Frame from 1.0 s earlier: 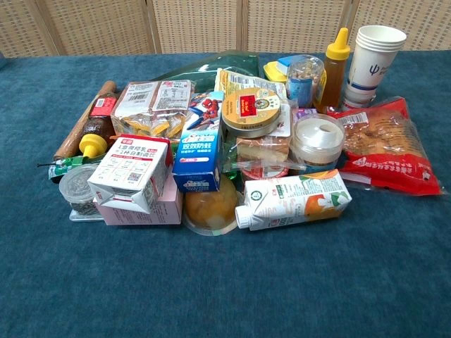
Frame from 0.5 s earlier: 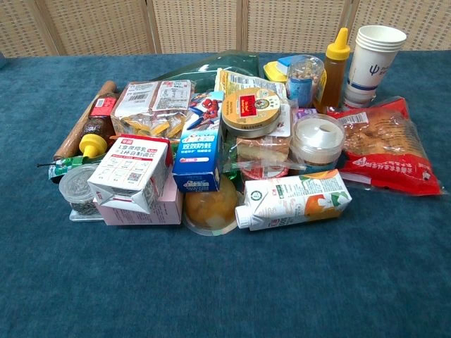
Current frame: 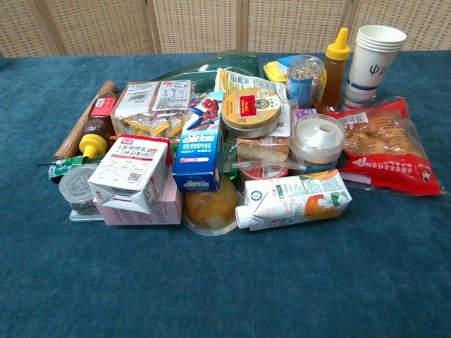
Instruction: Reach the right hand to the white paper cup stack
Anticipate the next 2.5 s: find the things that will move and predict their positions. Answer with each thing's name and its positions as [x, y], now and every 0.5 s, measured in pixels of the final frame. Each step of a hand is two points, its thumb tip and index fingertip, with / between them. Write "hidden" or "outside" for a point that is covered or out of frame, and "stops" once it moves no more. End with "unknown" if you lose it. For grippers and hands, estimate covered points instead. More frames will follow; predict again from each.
white paper cup stack: [374, 60] [374, 60] [374, 60] [374, 60] [384, 59] [398, 58]
gray five-fingered robot hand: outside [420, 42]/[417, 10] [409, 39]/[409, 13] [381, 45]/[380, 25] [377, 48]/[385, 29] [390, 51]/[406, 30]

